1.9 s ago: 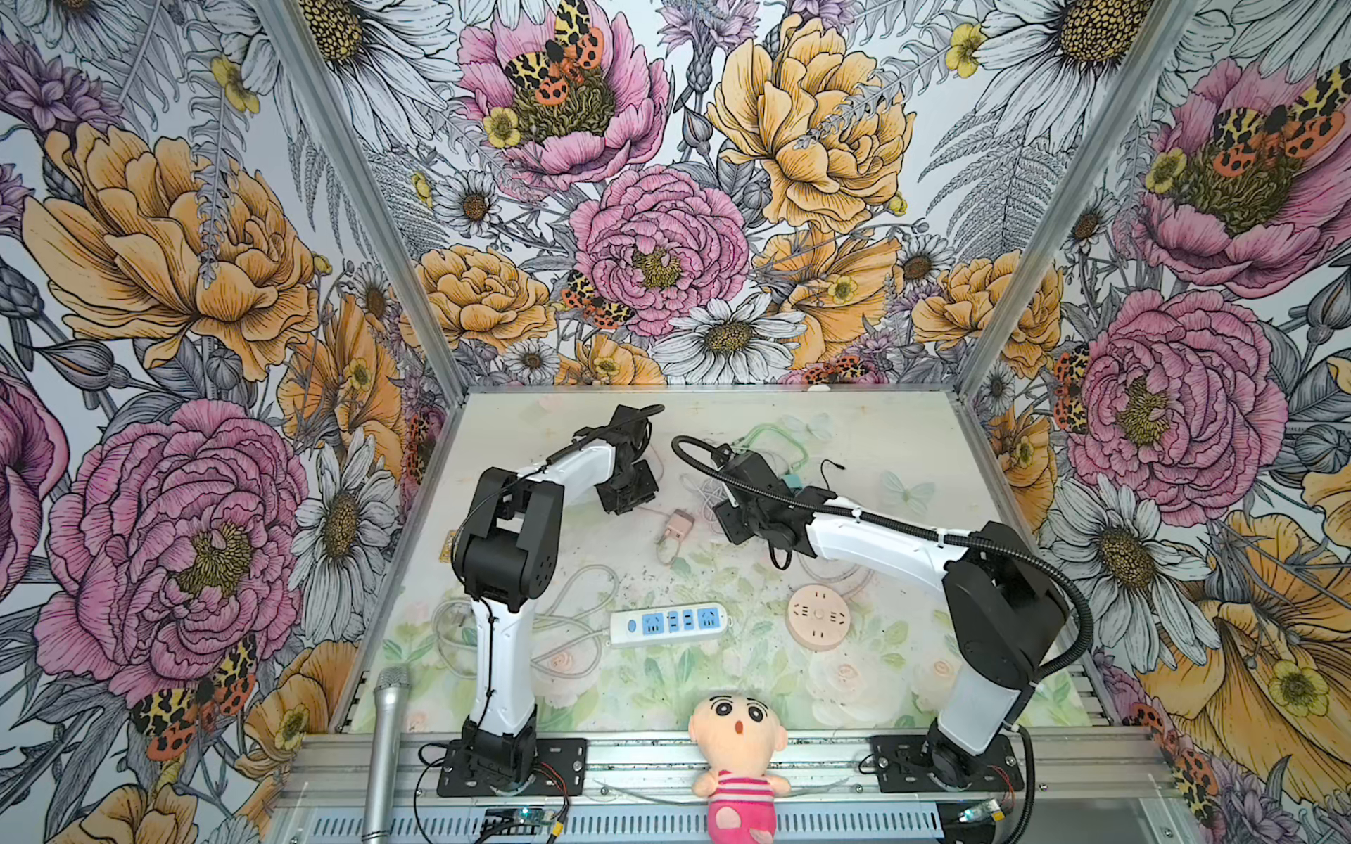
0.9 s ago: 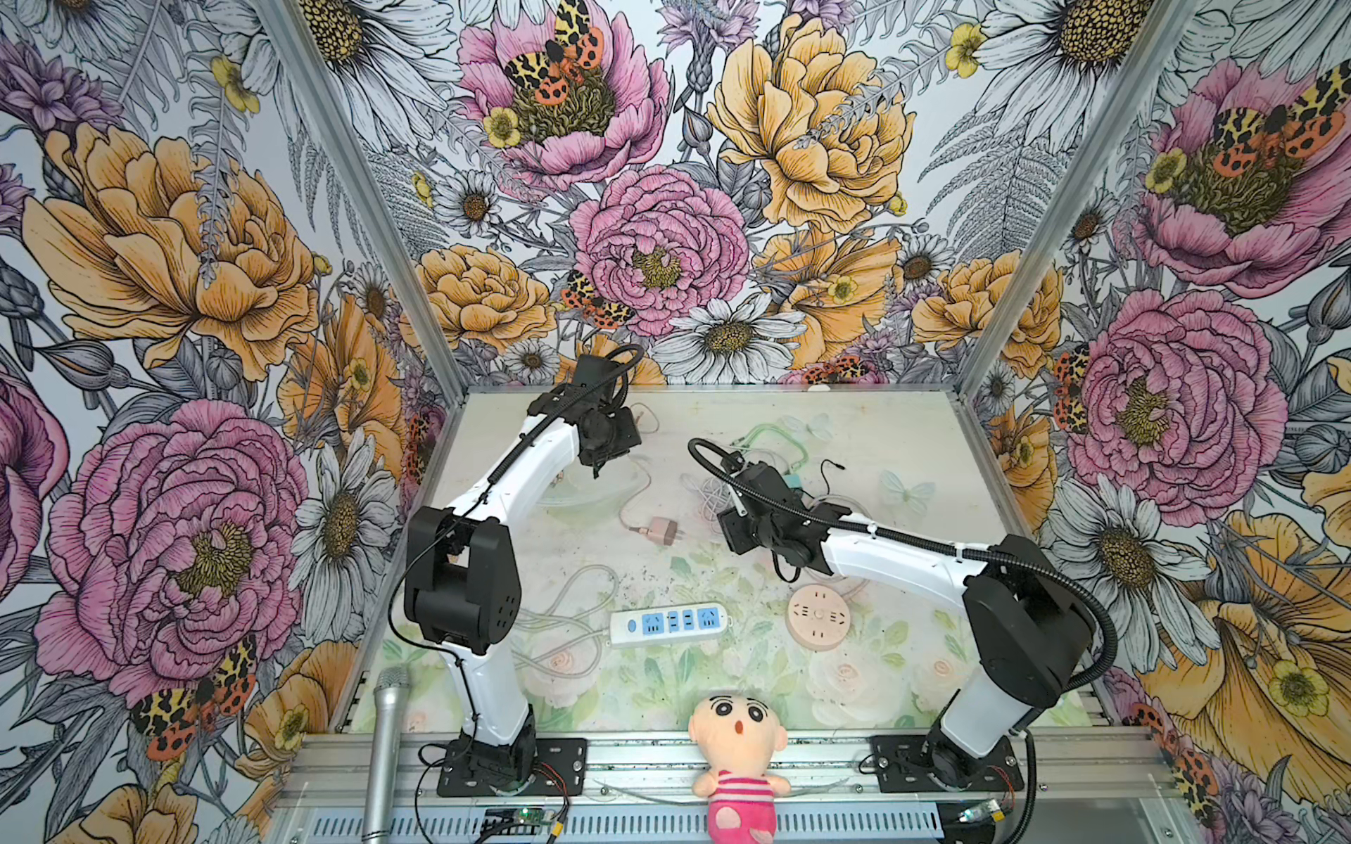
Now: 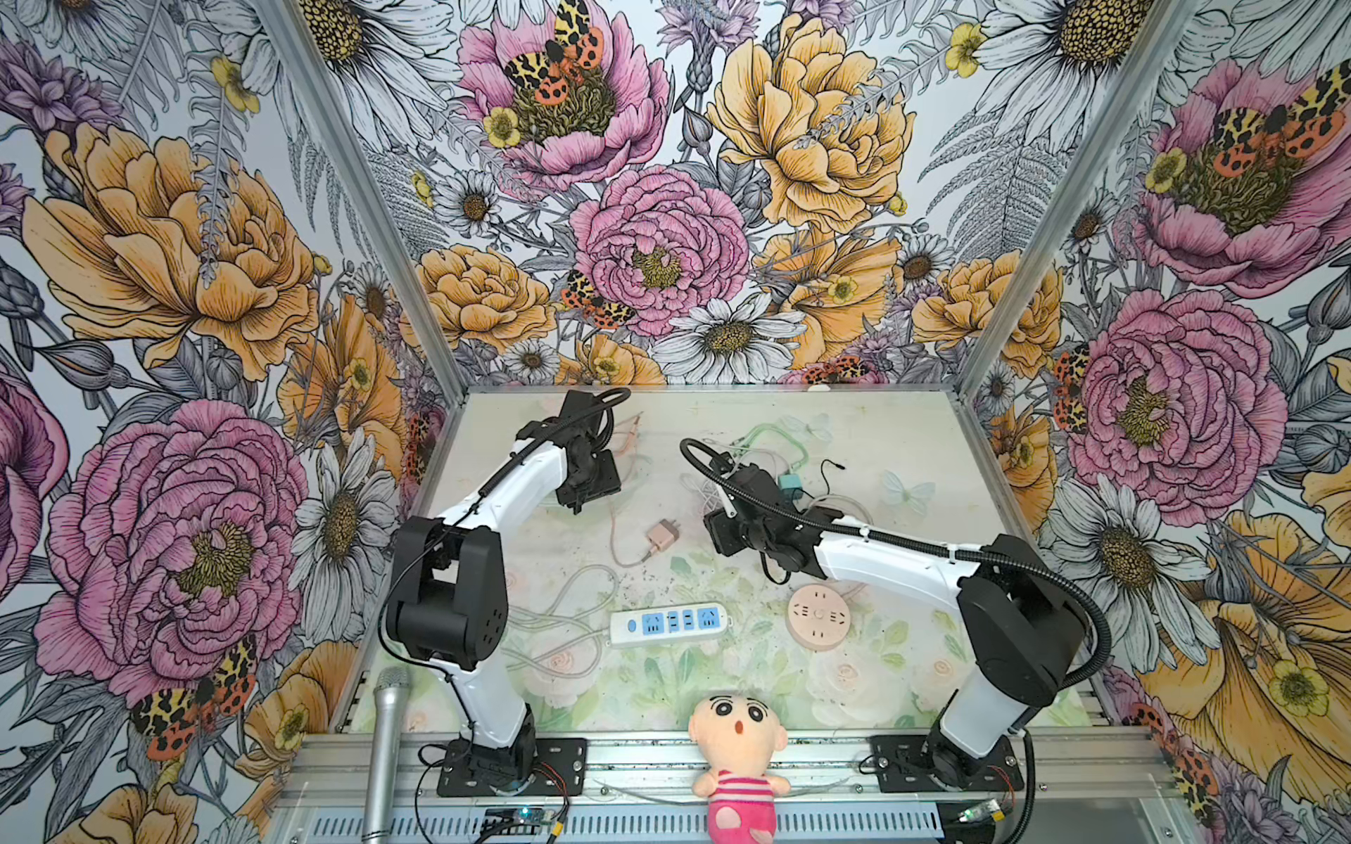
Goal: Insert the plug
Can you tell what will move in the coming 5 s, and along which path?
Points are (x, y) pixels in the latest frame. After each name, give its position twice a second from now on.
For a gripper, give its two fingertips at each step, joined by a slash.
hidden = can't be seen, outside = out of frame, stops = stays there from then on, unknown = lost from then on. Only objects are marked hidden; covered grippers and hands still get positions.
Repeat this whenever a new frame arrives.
left gripper: (602, 496)/(616, 487) (631, 546)/(654, 540) (648, 563)/(671, 559) (630, 551)/(650, 545) (609, 538)/(628, 531) (607, 526)/(619, 515) (589, 527)/(600, 513) (590, 535)/(601, 520) (589, 541)/(600, 527) (586, 547)/(597, 533) (582, 554)/(593, 539)
right gripper: (718, 553)/(705, 523) (754, 553)/(741, 521) (763, 555)/(750, 523) (764, 555)/(752, 523) (728, 553)/(713, 527) (677, 540)/(664, 525) (665, 531)/(659, 510) (663, 530)/(659, 510) (661, 535)/(657, 516) (658, 548)/(654, 527) (652, 557)/(649, 536)

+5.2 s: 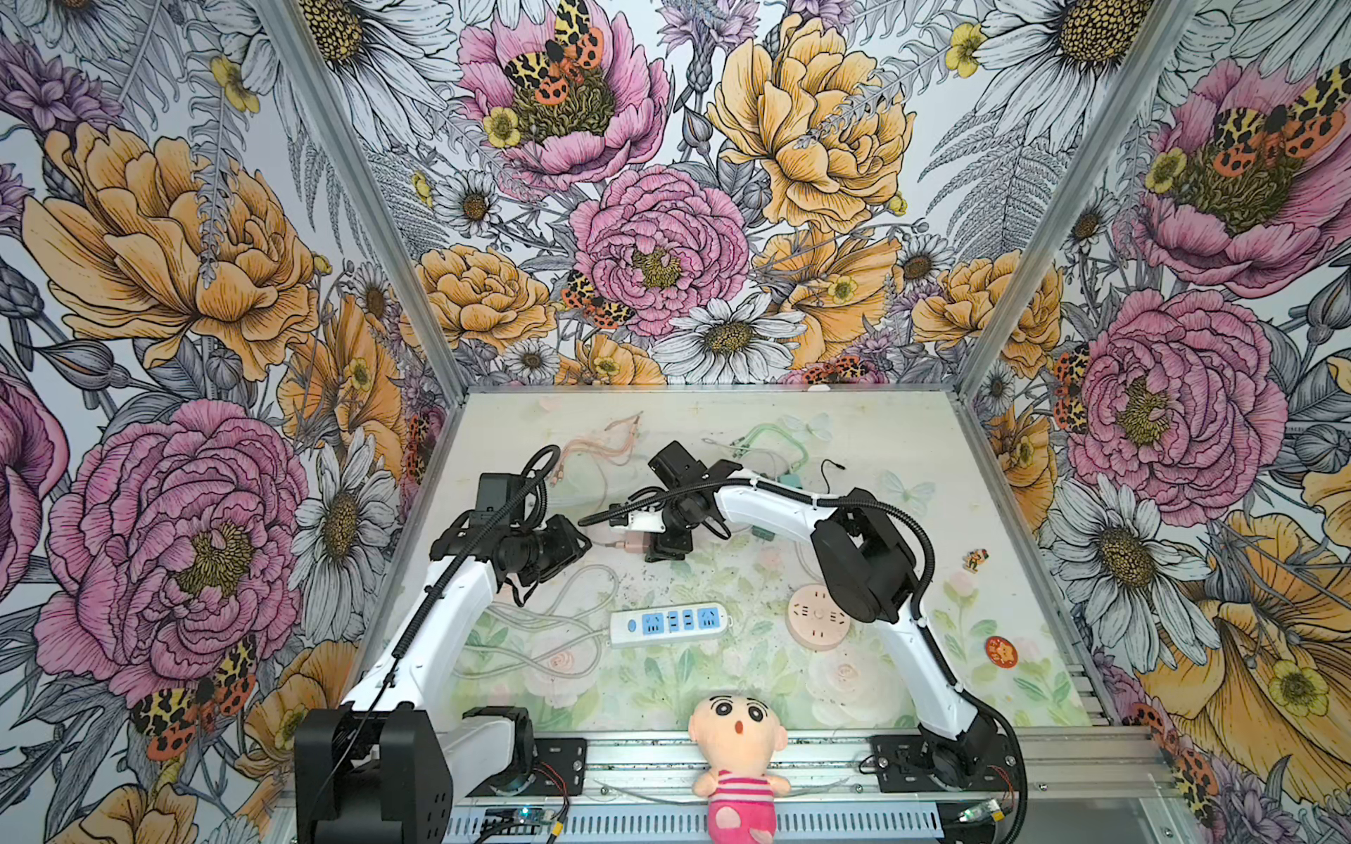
pink charger plug: (638, 542) (638, 540) (639, 546) (646, 521) (653, 520) (658, 520) (655, 523) stops
left gripper: (581, 557)/(591, 542) (577, 561)/(587, 546) (578, 565)/(589, 550) (588, 560)/(599, 545) (612, 543)/(625, 525) (630, 529)/(645, 510) (636, 528)/(648, 508) stops
right gripper: (648, 559)/(646, 538) (648, 555)/(646, 534) (650, 559)/(648, 540) (651, 536)/(655, 519) stops

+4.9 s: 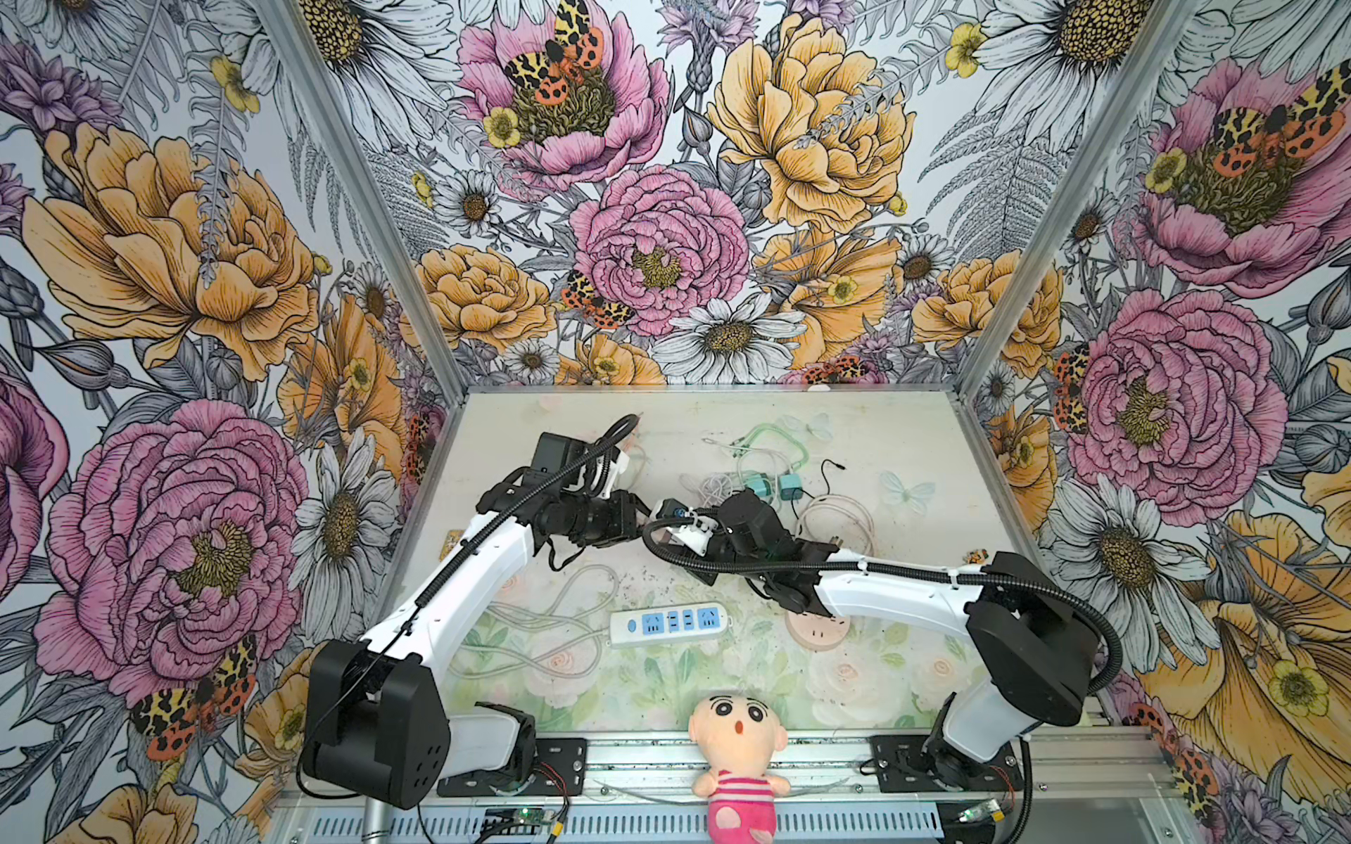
pink charger plug: (652, 530) (651, 531) (650, 533) (659, 549) (684, 584) hidden hidden (659, 622) stops
left gripper: (640, 536)/(650, 513) (640, 539)/(650, 515) (642, 541)/(652, 521) (654, 556)/(664, 543) (674, 592)/(687, 579) (659, 599)/(674, 584) (645, 625)/(659, 608) stops
right gripper: (654, 540)/(661, 523) (654, 543)/(661, 522) (663, 547)/(670, 522) (706, 549)/(706, 519) (779, 541)/(764, 511) (779, 549)/(764, 520) (767, 549)/(751, 521) stops

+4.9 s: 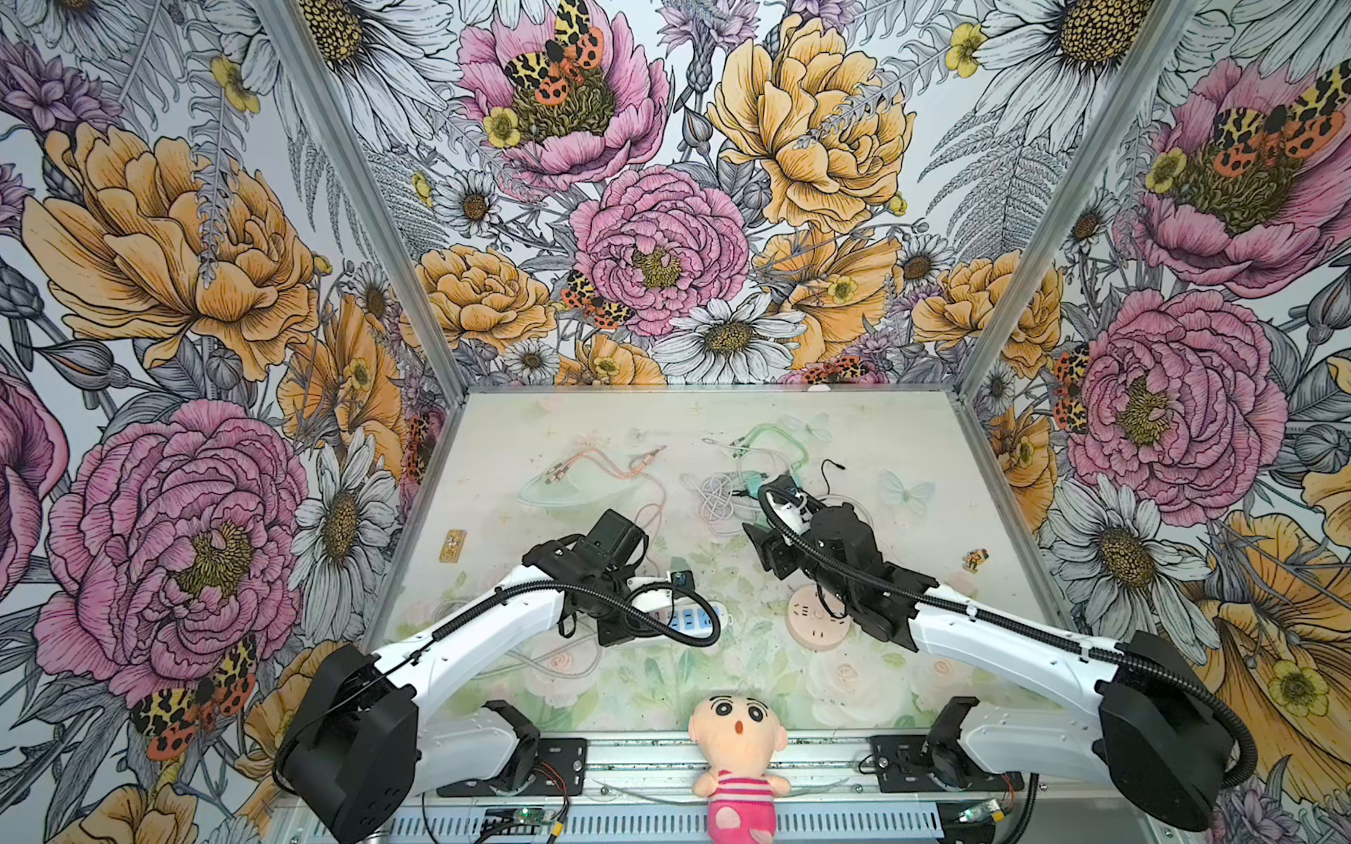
pink charger plug: (656, 616) (661, 612) (650, 599) (644, 594) (636, 593) stops
white and blue power strip: (667, 622) (678, 616) (665, 601) (658, 596) (651, 594) stops
left gripper: (646, 629)/(656, 610) (659, 627)/(665, 606) (646, 614)/(652, 593) (639, 606)/(646, 586) (629, 605)/(636, 584) (608, 602)/(616, 580) (574, 587)/(587, 563) (661, 483)/(678, 447) (707, 483)/(722, 447) (707, 498)/(722, 464) (716, 500)/(730, 471)
right gripper: (760, 551)/(743, 525) (760, 551)/(743, 525) (758, 553)/(741, 527) (756, 548)/(738, 521) (756, 546)/(737, 519) (757, 546)/(738, 519) (758, 546)/(739, 519) (768, 536)/(756, 504) (804, 538)/(798, 506) (830, 540)/(827, 504) (806, 494)/(806, 460)

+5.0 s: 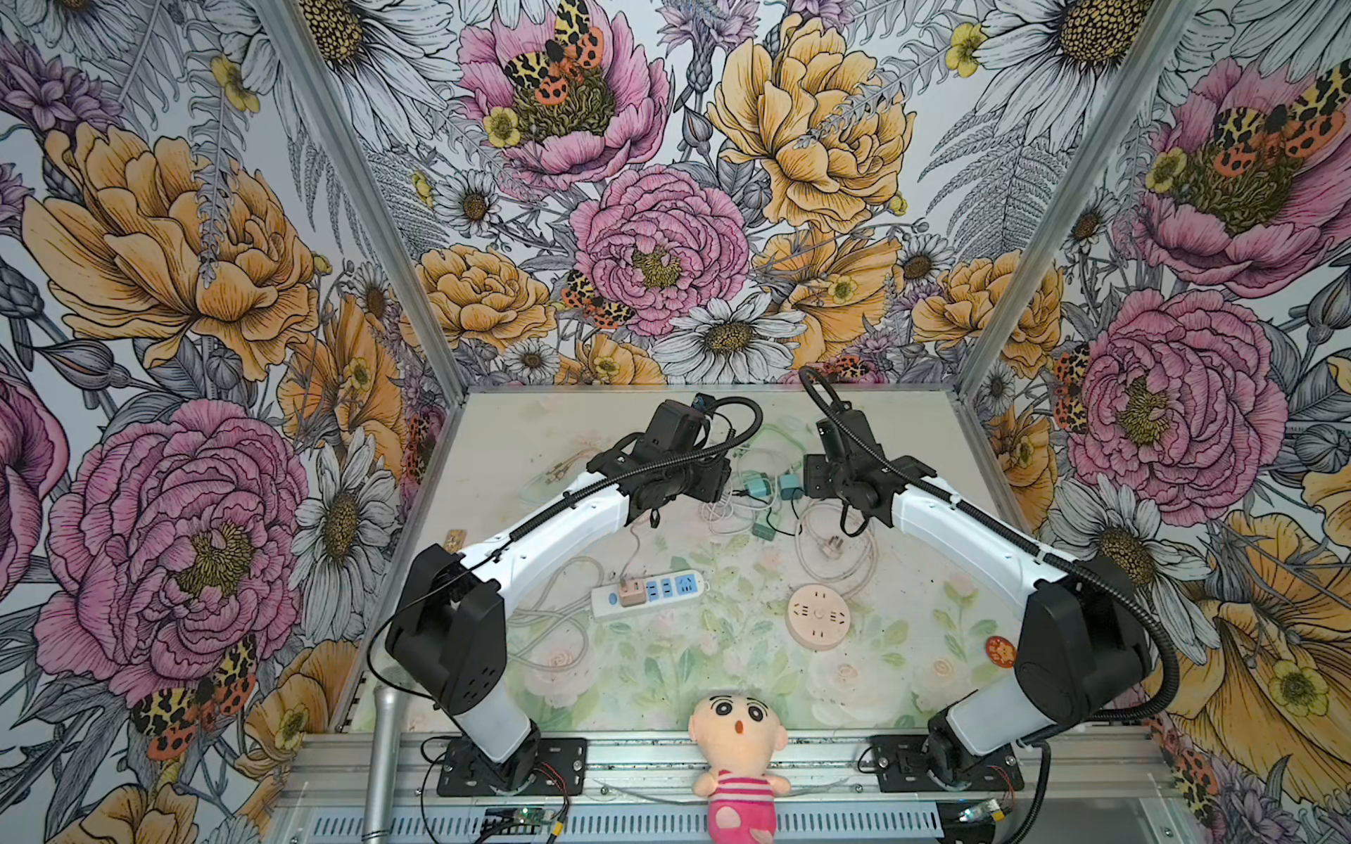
thin white cable: (722, 500) (722, 501) (724, 504) (726, 503) (728, 496) (731, 482) (736, 456) (728, 436) (719, 423) (710, 415) (703, 410)
left gripper: (716, 500)/(730, 471) (731, 489)/(747, 467) (727, 504)/(745, 504) (729, 502)/(743, 502) (733, 490)/(745, 488) (741, 473)/(752, 471) (753, 438)/(763, 435) (734, 411)/(745, 407) (715, 390)/(725, 385) (697, 372)/(706, 366) (684, 363)/(692, 356)
right gripper: (806, 494)/(806, 460) (808, 492)/(808, 458) (814, 495)/(814, 461) (822, 501)/(822, 465) (824, 505)/(824, 469) (828, 506)/(828, 472) (833, 512)/(833, 476) (834, 513)/(834, 477) (819, 511)/(818, 477) (795, 508)/(792, 477) (773, 503)/(768, 475)

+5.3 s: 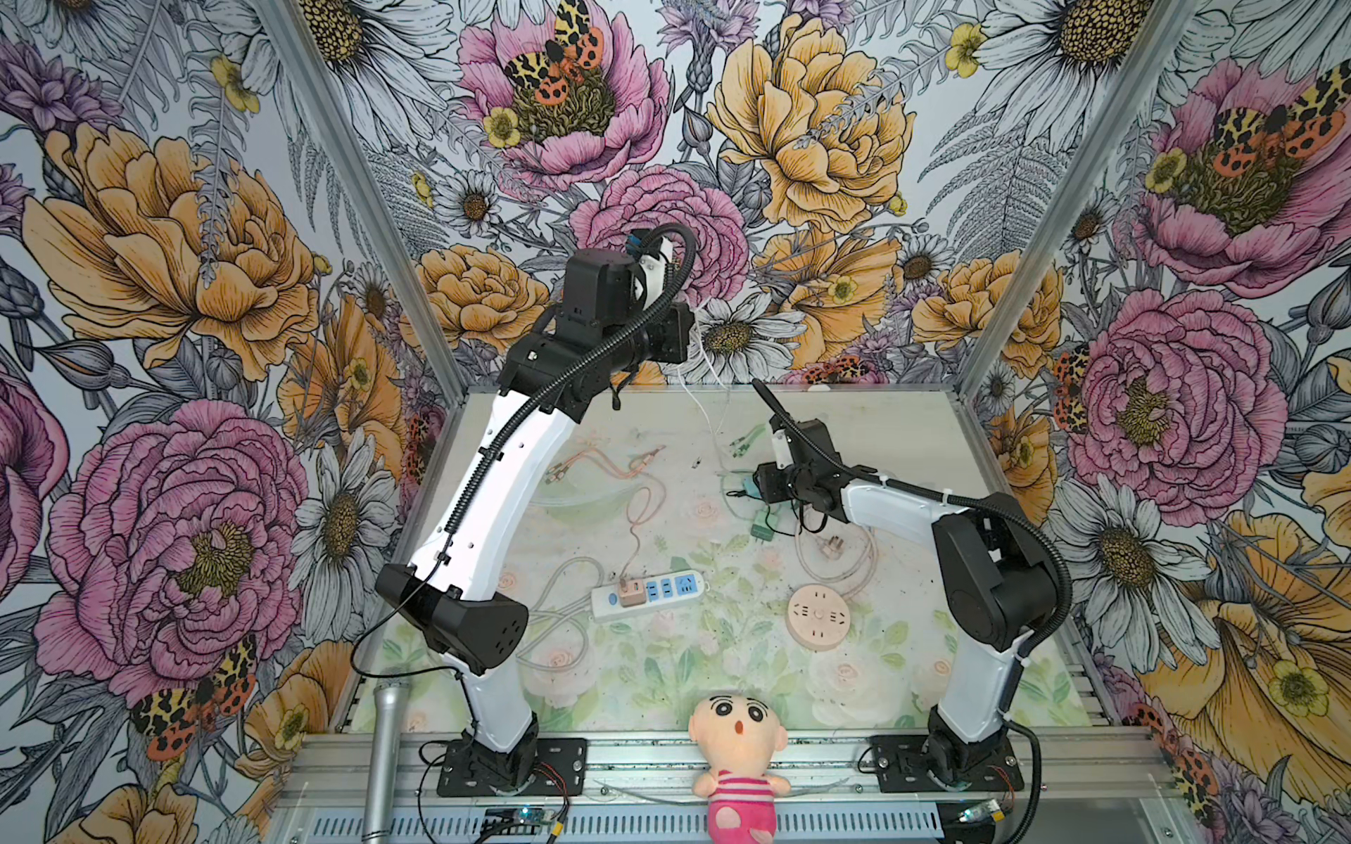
thin white cable: (699, 409) (700, 410) (701, 412) (701, 417) (699, 418) (696, 387) (693, 355) (685, 373) (676, 413) (677, 431) (680, 439)
left gripper: (678, 361)/(686, 354) (677, 363)/(685, 356) (675, 366)/(684, 359) (675, 375)/(684, 369) (670, 380)/(678, 373) (669, 347)/(677, 339) (669, 312)/(676, 302) (668, 331)/(676, 323) (667, 359)/(678, 354) (670, 392)/(684, 388) (673, 409)/(690, 403)
right gripper: (762, 500)/(756, 473) (761, 498)/(755, 472) (762, 496)/(756, 470) (764, 494)/(758, 469) (768, 498)/(764, 472) (784, 507)/(781, 481) (801, 516)/(799, 489) (810, 521)/(809, 492) (818, 527)/(818, 496) stops

